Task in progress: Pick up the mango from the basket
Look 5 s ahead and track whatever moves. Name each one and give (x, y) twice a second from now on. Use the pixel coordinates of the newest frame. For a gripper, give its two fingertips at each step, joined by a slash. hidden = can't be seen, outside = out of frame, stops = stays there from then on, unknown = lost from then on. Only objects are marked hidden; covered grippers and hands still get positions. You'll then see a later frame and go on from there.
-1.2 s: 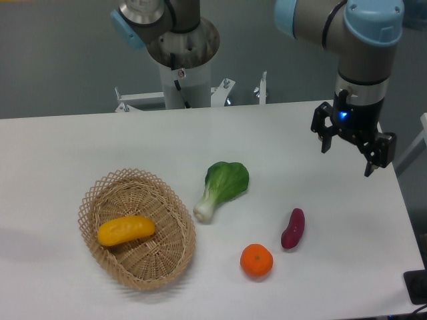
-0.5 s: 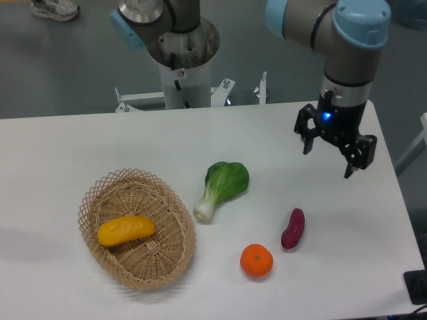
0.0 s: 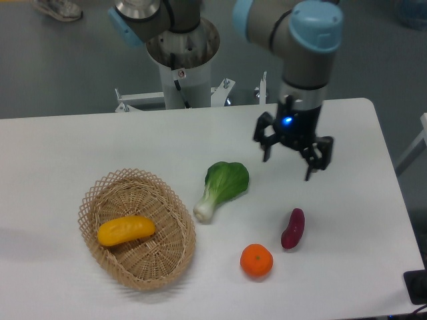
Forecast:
yellow mango: (126, 230) (126, 230) (126, 230) (126, 230) (126, 230) (126, 230) (126, 230) (127, 231) (141, 236) (197, 240) (270, 223)
gripper: (309, 176)/(270, 160) (237, 198)/(201, 180) (175, 226)/(148, 200) (143, 235)/(124, 206) (132, 238)/(116, 209) (130, 242)/(115, 213) (128, 244)/(114, 219) (126, 240)/(117, 224) (127, 242)/(118, 227) (208, 249)/(190, 236) (293, 230)/(271, 217)

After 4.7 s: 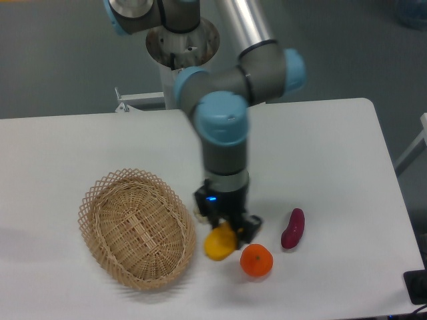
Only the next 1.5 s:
yellow mango: (223, 241) (293, 214) (324, 202) (332, 198)
gripper: (237, 246)/(218, 234) (312, 220)/(291, 207) (341, 208)/(321, 194) (344, 207)/(324, 193)

